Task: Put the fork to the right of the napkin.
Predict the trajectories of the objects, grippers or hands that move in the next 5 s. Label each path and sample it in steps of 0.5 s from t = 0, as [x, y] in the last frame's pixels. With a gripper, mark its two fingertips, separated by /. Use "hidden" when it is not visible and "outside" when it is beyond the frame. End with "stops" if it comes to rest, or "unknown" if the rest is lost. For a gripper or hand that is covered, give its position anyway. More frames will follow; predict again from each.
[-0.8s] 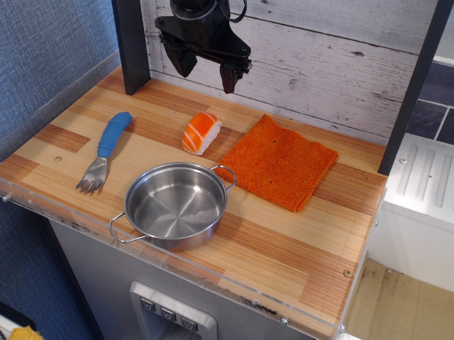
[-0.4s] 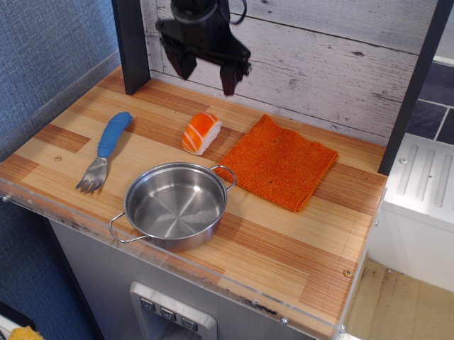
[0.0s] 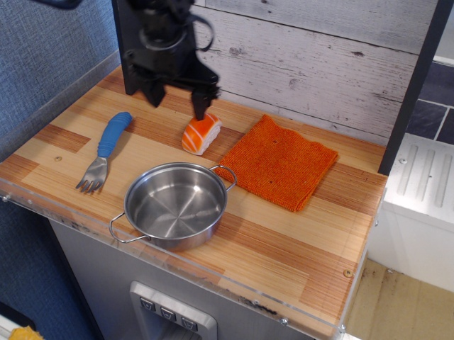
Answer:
blue-handled fork: [105, 152] [105, 152] [105, 152] [101, 150] [110, 139] [121, 126] [133, 113] [219, 127] [298, 171] [320, 207] [312, 215]
black robot gripper: [155, 106]/[199, 120] [103, 120]/[150, 130] [82, 136]/[131, 142] [83, 149]/[120, 152] [96, 140]/[127, 142] [111, 125]/[139, 128] [126, 110]/[150, 115] [212, 123]/[236, 129] [292, 167]/[318, 176] [313, 201]/[339, 213] [299, 205]/[332, 222]

